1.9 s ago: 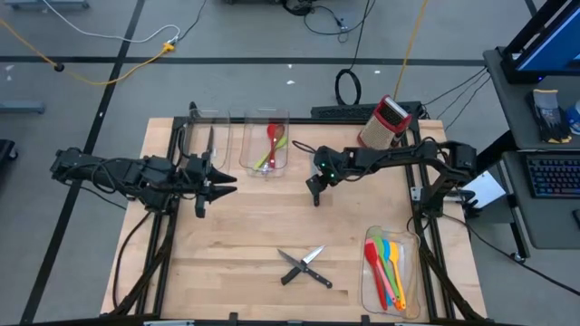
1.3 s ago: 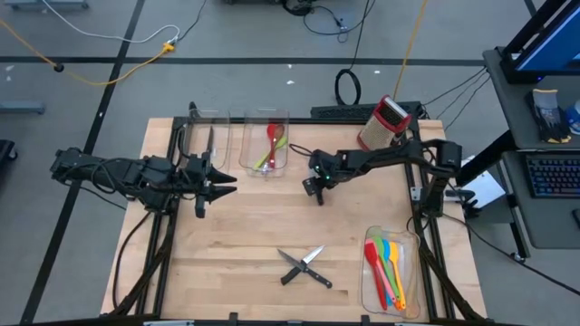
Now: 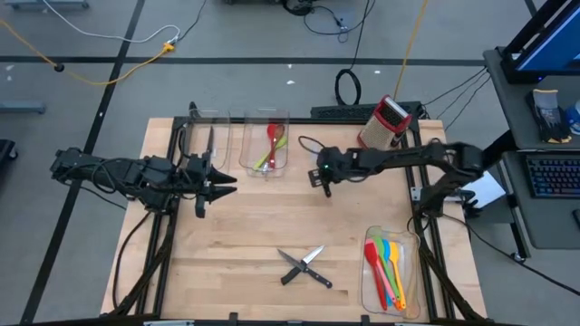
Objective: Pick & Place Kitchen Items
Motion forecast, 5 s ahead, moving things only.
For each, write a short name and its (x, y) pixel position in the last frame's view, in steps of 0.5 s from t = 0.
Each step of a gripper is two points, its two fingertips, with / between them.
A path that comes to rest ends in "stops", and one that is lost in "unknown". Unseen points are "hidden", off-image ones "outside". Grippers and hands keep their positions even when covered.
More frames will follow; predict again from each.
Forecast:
long black-handled knife: (322, 170) (304, 150) (296, 153) (290, 156) (290, 159) (289, 159) (290, 158) hidden hidden hidden hidden
robot's left gripper: (238, 181)/(238, 189) (242, 186)/(242, 194) (268, 188)/(267, 195) (288, 179)/(288, 188) (301, 176)/(302, 185) (302, 177)/(302, 183) (302, 179)/(302, 182) (283, 178)/(285, 180) (230, 159)/(234, 160) (217, 157)/(221, 157) (210, 145)/(215, 145)
robot's right gripper: (322, 179)/(325, 178) (305, 159)/(307, 158) (291, 160)/(291, 159) (290, 163)/(290, 163) (291, 166)/(290, 165) (290, 168)/(290, 167) (290, 168)/(290, 166) (292, 177)/(293, 174) stops

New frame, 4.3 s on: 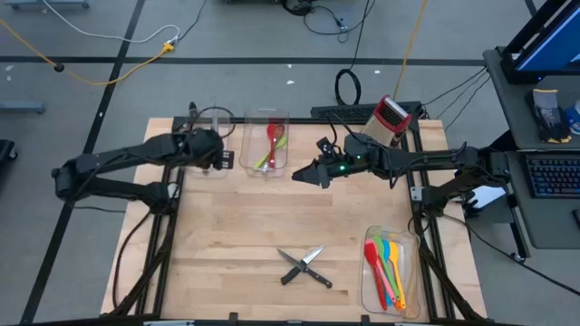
robot's left gripper: (218, 159)/(223, 159) (214, 150)/(218, 150) (198, 154)/(203, 154) (200, 157)/(204, 159) (200, 164)/(204, 166) (199, 164)/(208, 167) (204, 152)/(214, 154) (218, 144)/(225, 146) (240, 156)/(241, 158) (237, 173)/(237, 174) (229, 188)/(229, 190)
robot's right gripper: (292, 177)/(293, 175) (292, 177)/(293, 175) (292, 177)/(293, 175) (292, 178)/(293, 175) (292, 176)/(293, 173) (292, 176)/(293, 174) (292, 176)/(293, 174) (292, 176)/(293, 174) (294, 191)/(293, 186) (297, 214)/(293, 207) (299, 231)/(297, 223)

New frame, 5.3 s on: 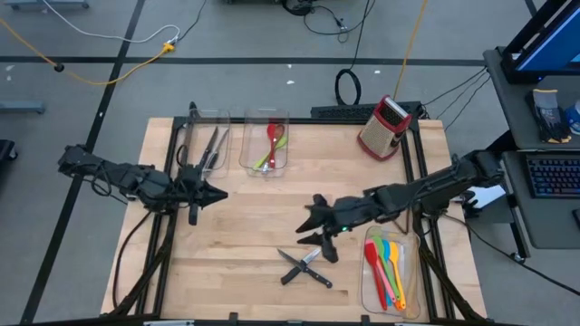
knife with riveted black handle: (305, 269) (305, 269) (305, 269) (305, 269) (305, 269) (306, 270) (303, 273) (284, 262) (266, 223) (258, 185) (259, 169)
robot's left gripper: (229, 195)/(228, 196) (227, 201)/(227, 203) (227, 202)/(226, 204) (227, 202)/(226, 203) (227, 202)/(226, 203) (227, 202)/(226, 203) (227, 202)/(226, 204) (226, 204)/(226, 205) (227, 203)/(226, 204) (235, 192)/(235, 200) (257, 182)/(258, 194)
robot's right gripper: (298, 241)/(297, 232) (306, 264)/(305, 256) (316, 280)/(314, 265) (313, 284)/(314, 268) (311, 279)/(316, 266) (315, 272)/(317, 269) (309, 281)/(311, 278) (292, 275)/(293, 272) (268, 234)/(269, 232) (260, 192)/(260, 190) (259, 172)/(260, 170)

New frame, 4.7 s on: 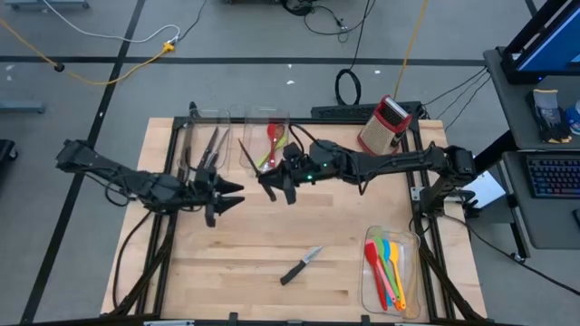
knife with riveted black handle: (257, 172) (260, 167) (262, 162) (260, 162) (258, 161) (256, 162) (256, 164) (246, 158) (233, 155) (221, 151) (209, 147)
robot's left gripper: (244, 188)/(244, 199) (262, 180)/(263, 191) (268, 173)/(272, 183) (269, 173)/(273, 183) (269, 169)/(273, 175) (272, 169)/(273, 171) (269, 174)/(271, 176) (256, 168)/(258, 169) (227, 150)/(229, 150) (214, 148)/(217, 148) (211, 151)/(214, 152)
robot's right gripper: (259, 181)/(260, 179) (260, 168)/(261, 166) (263, 164)/(264, 162) (260, 168)/(261, 165) (259, 168)/(260, 166) (256, 172)/(258, 169) (257, 179)/(262, 170) (273, 191)/(279, 181) (281, 187)/(284, 181) (283, 183)/(283, 183) (286, 184)/(286, 184)

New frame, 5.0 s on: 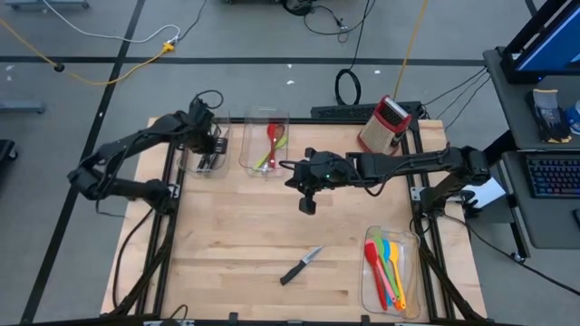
robot's left gripper: (211, 151)/(214, 152) (206, 158)/(208, 158) (203, 158)/(207, 159) (202, 155)/(209, 157) (212, 134)/(218, 135) (220, 146)/(222, 148) (209, 162)/(209, 162) (228, 186)/(228, 187) (229, 198)/(229, 199) stops
robot's right gripper: (286, 184)/(286, 184) (287, 184)/(287, 184) (287, 184)/(287, 184) (287, 184)/(287, 184) (288, 203)/(288, 203) (289, 220)/(289, 220) (287, 230)/(287, 229) (294, 248)/(293, 245) (300, 264)/(295, 257) (306, 273)/(297, 262) (305, 275)/(296, 264)

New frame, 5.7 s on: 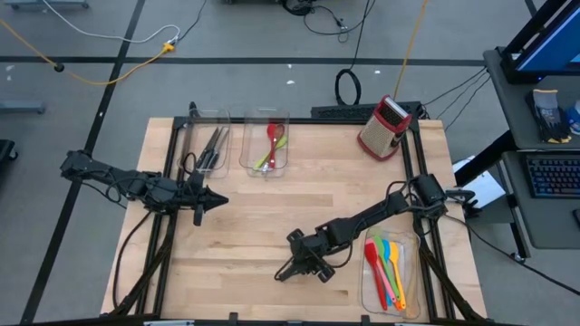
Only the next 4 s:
black-handled paring knife: (301, 264) (299, 263) (295, 251) (295, 249) (295, 249) (295, 250) (294, 251) (292, 247) (290, 239)
robot's left gripper: (229, 201)/(229, 202) (229, 201)/(229, 202) (231, 198)/(231, 199) (239, 203)/(239, 207) (242, 203)/(242, 210) (242, 204)/(242, 212) (242, 206)/(241, 213) (241, 208)/(241, 215) (240, 215)/(239, 221)
robot's right gripper: (305, 268)/(298, 259) (303, 265)/(300, 261) (297, 256)/(294, 252) (290, 234)/(289, 234) (293, 256)/(288, 249) (293, 257)/(286, 247) (300, 250)/(298, 247) (297, 248)/(295, 245) (293, 245)/(290, 242)

